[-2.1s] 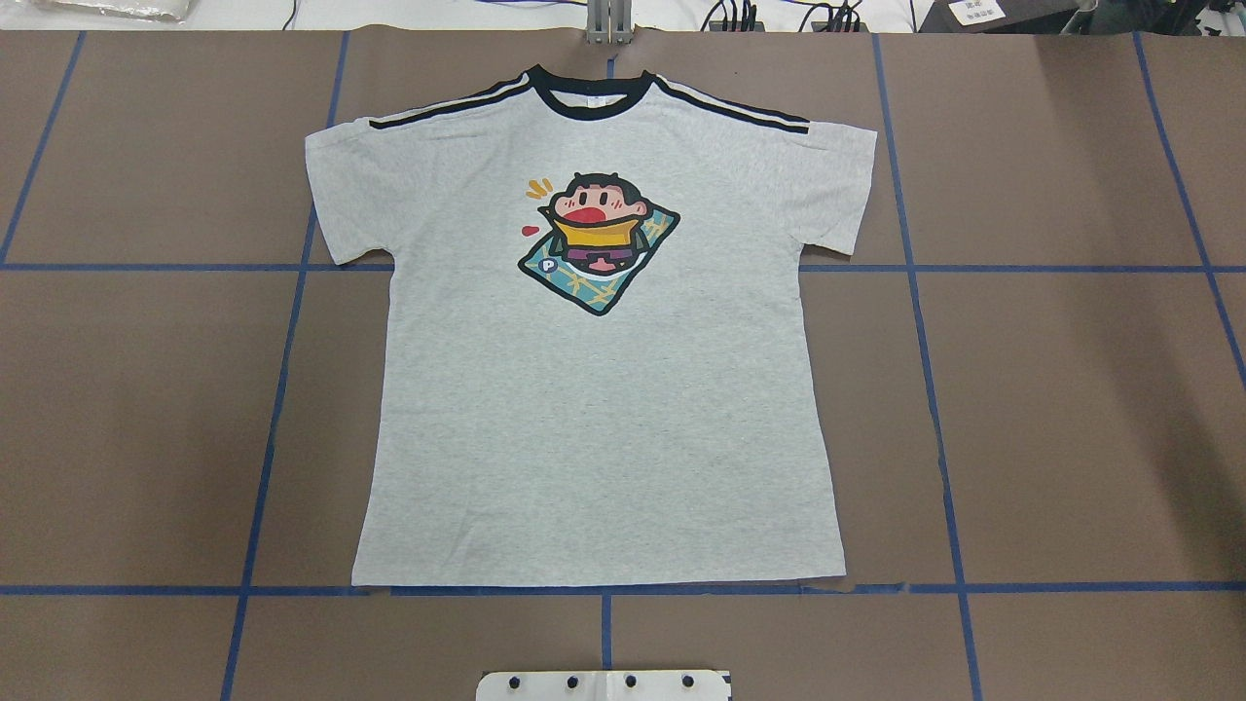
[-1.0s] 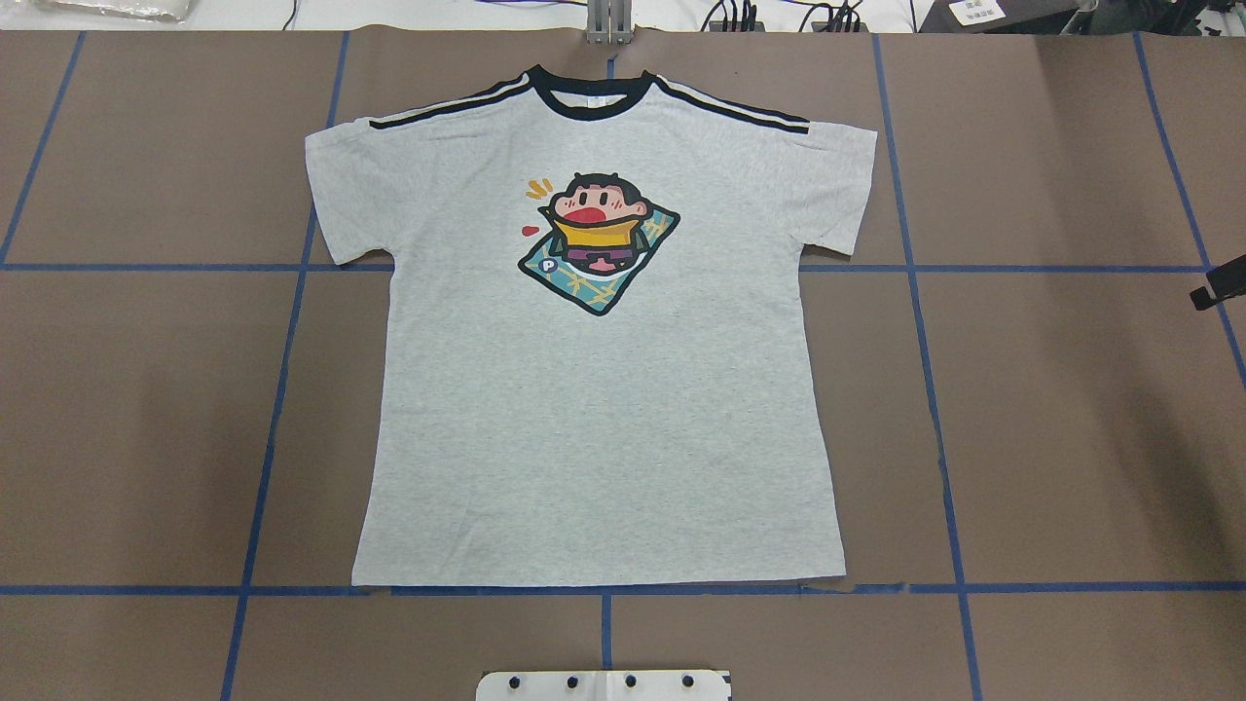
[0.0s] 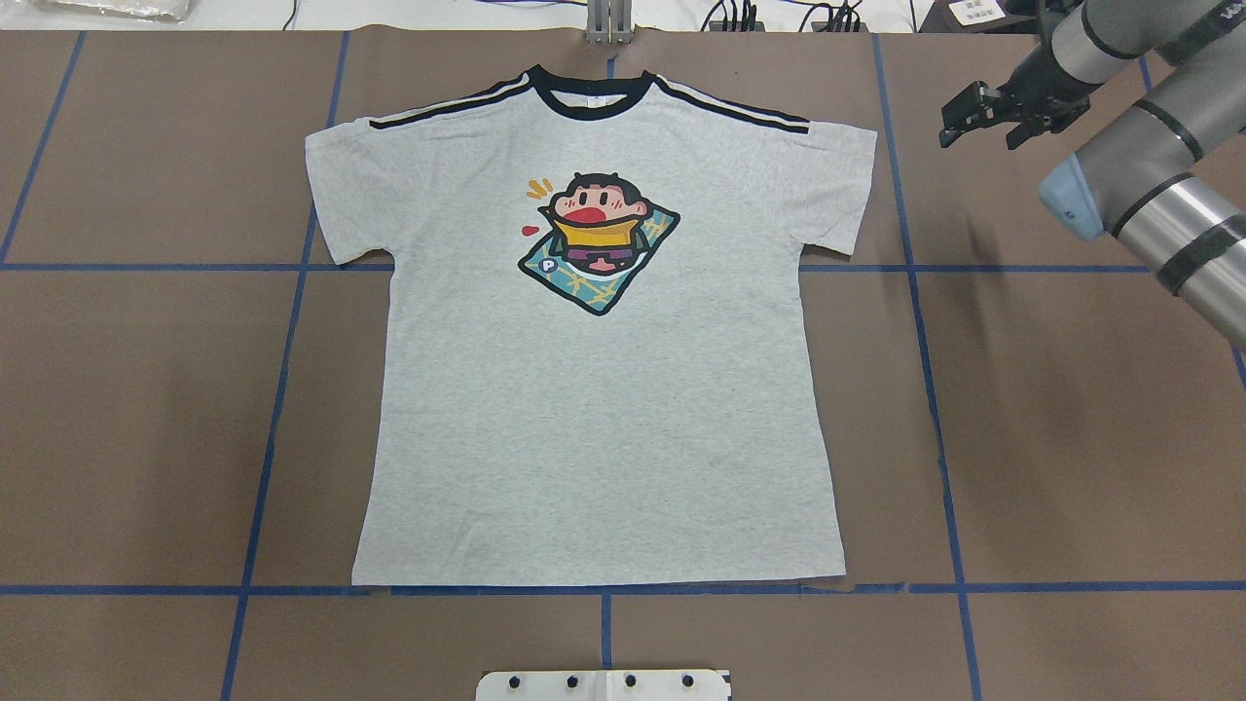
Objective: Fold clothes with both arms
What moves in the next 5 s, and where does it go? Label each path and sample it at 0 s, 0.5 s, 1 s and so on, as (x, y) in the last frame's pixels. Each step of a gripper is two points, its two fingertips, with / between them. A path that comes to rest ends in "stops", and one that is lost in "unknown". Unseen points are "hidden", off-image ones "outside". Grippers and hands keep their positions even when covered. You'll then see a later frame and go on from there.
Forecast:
robot's right gripper: (940, 142)/(1002, 144) (861, 135)/(917, 145) (846, 134)/(894, 142) (852, 128)/(895, 135) (854, 126)/(893, 132) (853, 125)/(886, 130) (866, 125)/(866, 125) (852, 100)/(852, 100) (775, 127)/(775, 127) (712, 115)/(712, 115) (700, 107)/(701, 108)

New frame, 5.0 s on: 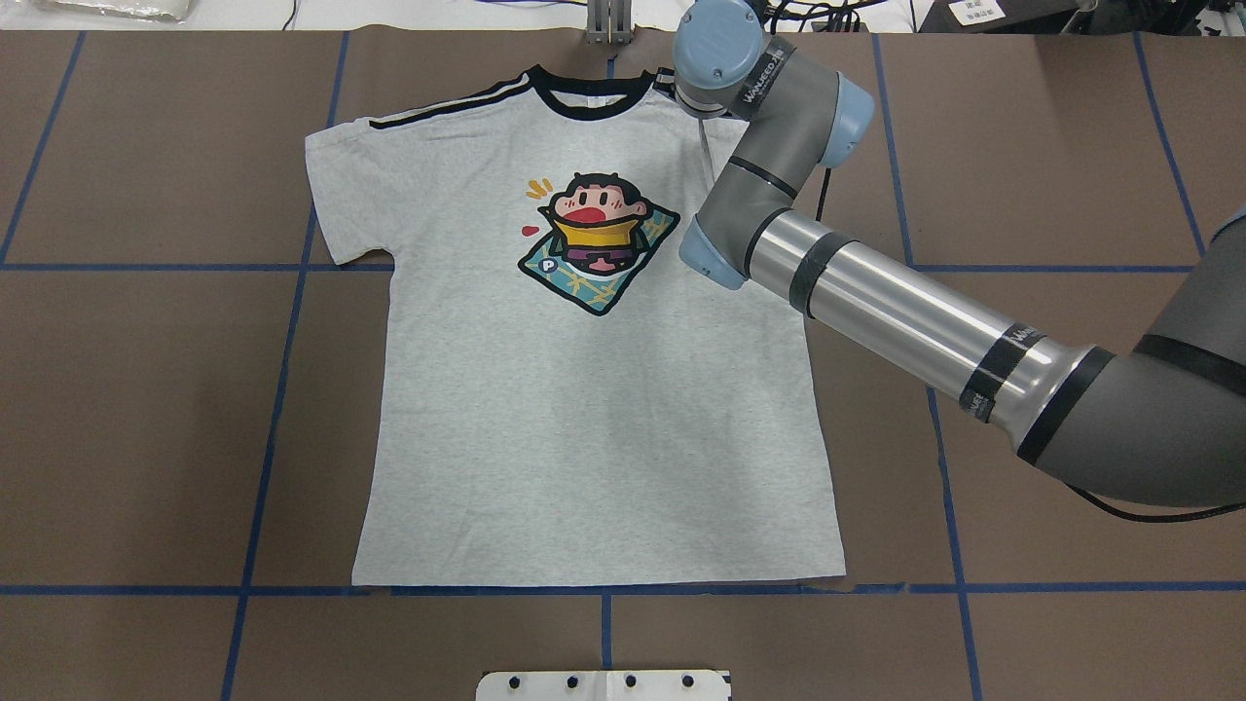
robot's left gripper: outside outside (94, 167)/(163, 157) (211, 166)/(270, 148) (269, 144)/(316, 125) (295, 143)/(334, 128) (306, 145)/(333, 135) (306, 142)/(325, 136) (315, 136)/(315, 136) (357, 108)/(357, 108) (459, 109)/(459, 109)
robot's right gripper: (700, 107)/(701, 108) (653, 100)/(701, 117) (689, 118)/(752, 146) (772, 133)/(835, 166) (800, 144)/(863, 177) stops

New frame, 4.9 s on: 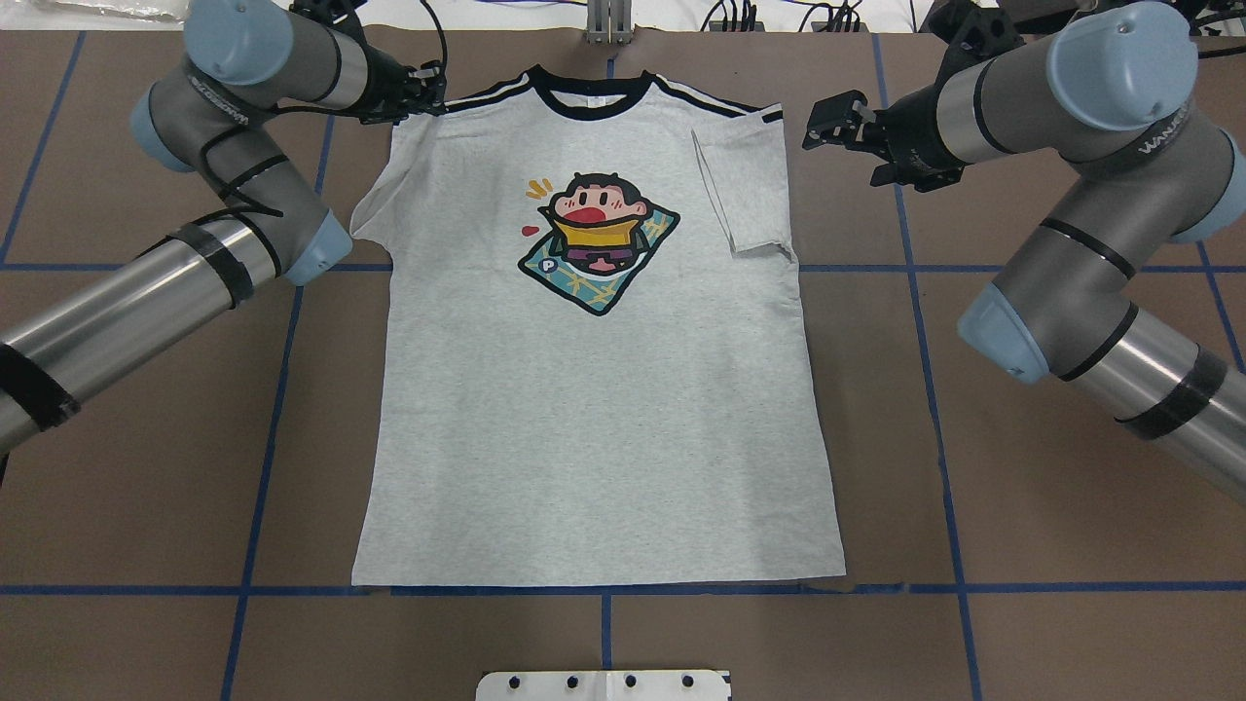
robot's left gripper: (440, 109)/(441, 109) (475, 111)/(476, 111) (487, 114)/(510, 104) (503, 168)/(538, 153) (465, 234)/(510, 216) (425, 271)/(478, 252) (413, 286)/(465, 268) stops
robot's right gripper: (808, 143)/(870, 176) (814, 147)/(876, 181) (820, 151)/(882, 185) (843, 212)/(907, 251) (859, 368)/(931, 407) (829, 488)/(896, 534) (827, 543)/(886, 589) (809, 554)/(864, 596) (811, 558)/(855, 592) (815, 560)/(853, 589) (831, 569)/(840, 576)

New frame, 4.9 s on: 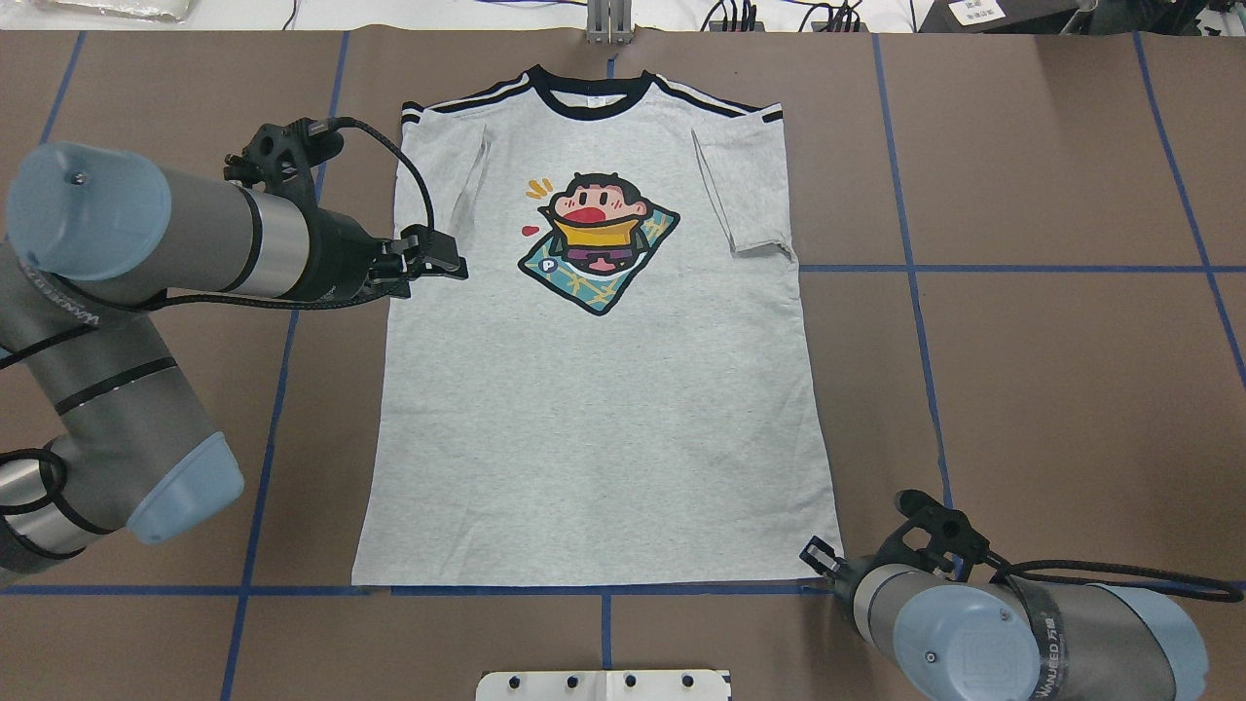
gray cartoon T-shirt: (598, 343) (598, 343) (598, 343) (598, 343) (598, 343) (598, 343) (598, 343) (598, 343) (598, 343) (599, 353) (602, 368)
robot's left gripper: (412, 288)/(465, 270) (387, 335)/(439, 315) (362, 472)/(411, 447) (344, 554)/(391, 530) (337, 572)/(382, 550) (338, 572)/(381, 551) (342, 585)/(383, 566) (344, 592)/(382, 575) (361, 586)/(370, 582) (375, 585)/(376, 584) (390, 635)/(391, 635)
robot's right gripper: (826, 565)/(845, 580) (831, 571)/(831, 571) (827, 569)/(827, 569) (826, 573)/(826, 573) (826, 572)/(826, 572) (826, 570)/(826, 570) (825, 570)/(825, 570) (825, 570)/(825, 570) (824, 571)/(824, 571) (827, 573)/(827, 573) (843, 639)/(843, 639)

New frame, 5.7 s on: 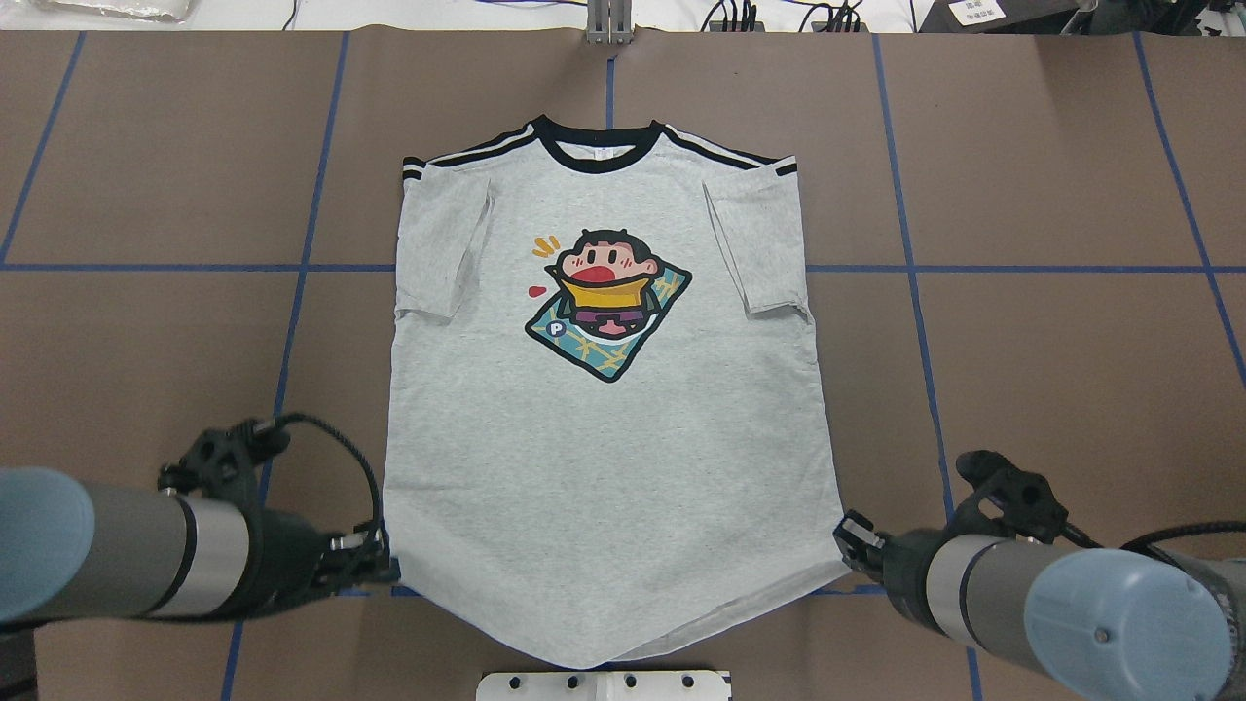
gray cartoon T-shirt: (605, 389) (605, 326) (607, 287) (604, 266) (595, 256) stops
robot's left gripper: (396, 577)/(397, 577) (413, 361)/(414, 361) (395, 241)/(396, 240) (382, 190)/(383, 190) (385, 164)/(386, 164) (388, 146)/(389, 146) (365, 131)/(382, 126) stops
robot's right gripper: (850, 559)/(850, 559) (816, 395)/(816, 395) (840, 249)/(840, 249) (828, 187)/(828, 187) (809, 169)/(809, 169) (810, 159)/(810, 159) (799, 148)/(800, 148) (782, 170)/(807, 186) (785, 299)/(816, 322) (778, 341)/(813, 367) (784, 347)/(805, 364)

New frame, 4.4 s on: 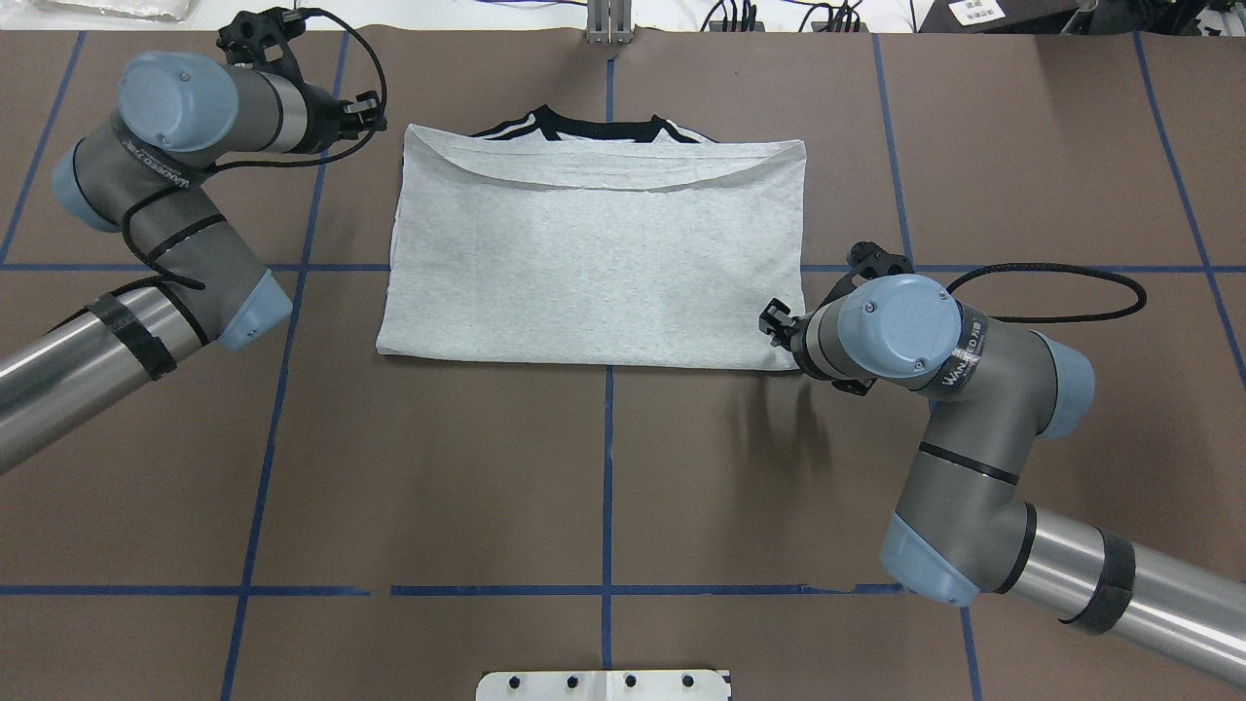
gray cartoon T-shirt: (596, 247) (596, 247) (599, 250) (655, 326) (714, 458) (714, 480) (714, 502) (710, 504) (705, 504) (663, 458) (624, 401)
robot's left gripper: (357, 132)/(384, 123) (357, 132)/(384, 124) (356, 134)/(383, 125) (369, 147)/(399, 136) (400, 252)/(444, 231) (445, 405)/(510, 373) (461, 482)/(518, 449) (460, 492)/(504, 468) (466, 460)/(468, 459) (439, 348)/(440, 347) (457, 193)/(459, 193)
robot's right gripper: (778, 339)/(812, 365) (780, 344)/(810, 367) (794, 352)/(795, 353) (837, 457)/(839, 459) (864, 682)/(866, 683) outside (822, 582)/(900, 648) (818, 553)/(892, 619) (818, 544)/(891, 610) (818, 539)/(891, 605) (808, 507)/(878, 575)

